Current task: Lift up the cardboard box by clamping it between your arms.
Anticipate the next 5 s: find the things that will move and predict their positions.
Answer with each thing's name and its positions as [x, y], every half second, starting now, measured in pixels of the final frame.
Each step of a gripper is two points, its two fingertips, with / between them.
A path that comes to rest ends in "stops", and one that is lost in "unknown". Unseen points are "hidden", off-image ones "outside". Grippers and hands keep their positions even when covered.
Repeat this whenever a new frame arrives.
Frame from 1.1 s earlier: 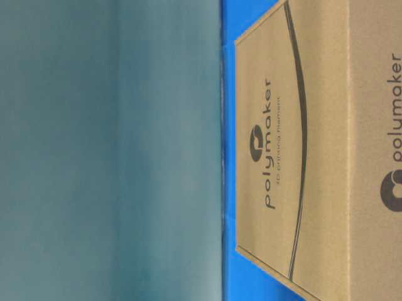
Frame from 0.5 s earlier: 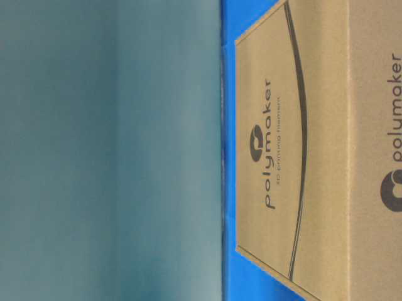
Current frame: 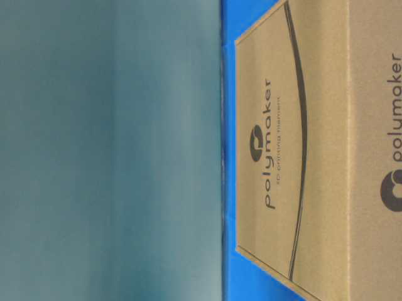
brown cardboard box: [327, 149] [327, 149] [327, 149] [327, 149] [326, 149] [299, 150] [210, 150] [106, 150] [3, 149] [13, 149] [133, 150]
left gripper: outside outside [305, 277]/[309, 282] [308, 276]/[312, 280] [308, 274]/[312, 278] [266, 282]/[269, 287] outside outside outside outside outside
right gripper: outside outside [307, 3]/[310, 0] [308, 10]/[312, 6] [308, 20]/[312, 15] [271, 19]/[275, 14] outside outside outside outside outside

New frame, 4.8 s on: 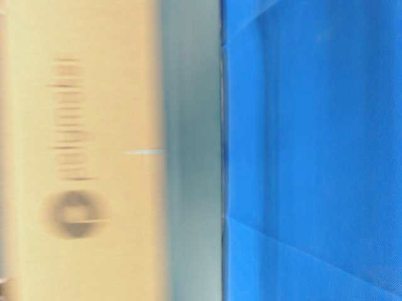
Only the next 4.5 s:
brown cardboard box: [83, 150] [233, 148] [303, 148] [321, 148] [325, 147] stops
left gripper: outside [249, 282]/[252, 289] [278, 280]/[281, 287] [300, 277]/[304, 284] outside outside outside outside outside outside
right gripper: outside [242, 9]/[245, 4] [273, 8]/[276, 3] [301, 9]/[304, 4] outside outside outside outside outside outside

